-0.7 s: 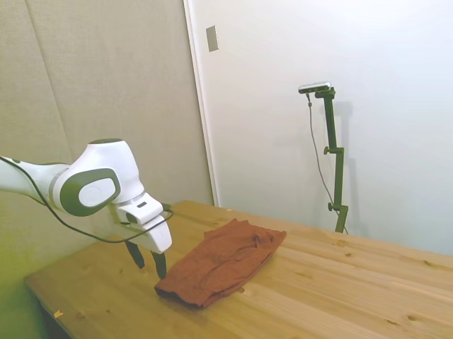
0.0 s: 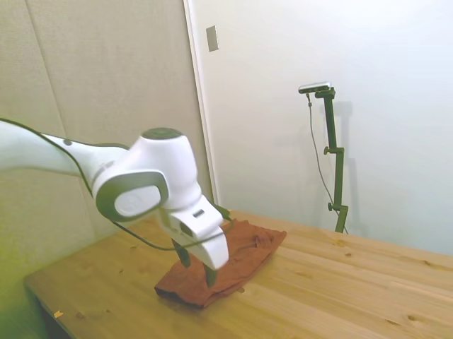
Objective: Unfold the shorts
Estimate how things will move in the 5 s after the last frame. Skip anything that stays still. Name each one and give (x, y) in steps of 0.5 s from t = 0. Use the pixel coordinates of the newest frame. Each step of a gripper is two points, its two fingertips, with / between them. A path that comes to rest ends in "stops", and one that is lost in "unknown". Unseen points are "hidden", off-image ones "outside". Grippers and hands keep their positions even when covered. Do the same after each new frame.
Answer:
rust-brown shorts: (220, 263) (220, 263) (220, 263) (220, 263) (220, 263) (220, 262) (216, 260) (211, 259) (213, 261) stops
gripper: (213, 284)/(191, 266) (213, 304)/(192, 278) (209, 305)/(187, 279) (203, 307)/(187, 287) (204, 304)/(199, 297) (201, 294)/(201, 294) (171, 241)/(171, 241) (154, 235)/(154, 235) (157, 239)/(149, 234) (194, 225)/(177, 218) (264, 233)/(242, 226)

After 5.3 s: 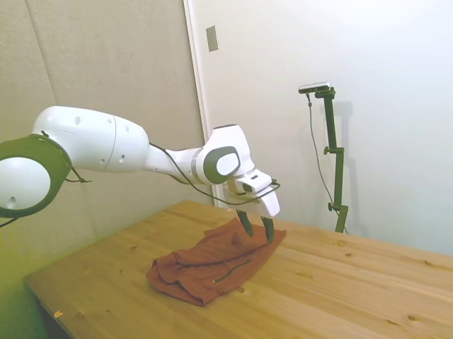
gripper: (271, 240)/(253, 234) (270, 239)/(255, 232) (267, 244)/(252, 235) (267, 244)/(252, 235) (264, 242)/(257, 237) (262, 241)/(260, 240) (252, 221)/(252, 221) (221, 183)/(221, 183) (203, 195)/(203, 195) (206, 187)/(201, 185) (228, 177)/(214, 173)

